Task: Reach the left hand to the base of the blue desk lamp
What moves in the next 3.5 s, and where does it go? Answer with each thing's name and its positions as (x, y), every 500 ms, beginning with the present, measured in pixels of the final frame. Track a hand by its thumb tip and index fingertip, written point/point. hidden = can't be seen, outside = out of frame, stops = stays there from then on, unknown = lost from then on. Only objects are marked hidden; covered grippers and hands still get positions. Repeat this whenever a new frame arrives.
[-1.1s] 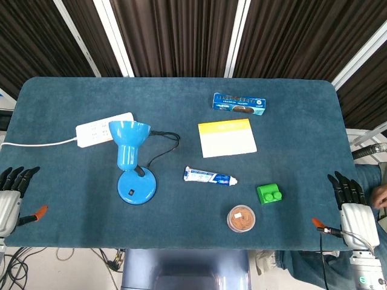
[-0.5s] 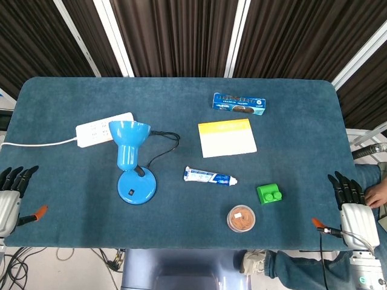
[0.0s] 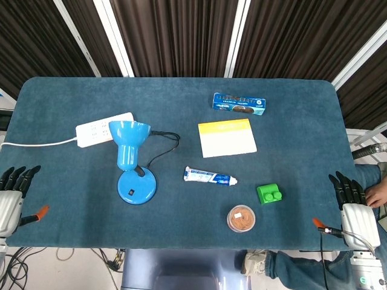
left robot hand: (48, 205)/(41, 166) (57, 199)/(65, 173) (96, 204)/(108, 182) (113, 205)/(125, 186) (118, 207)/(131, 189) stops

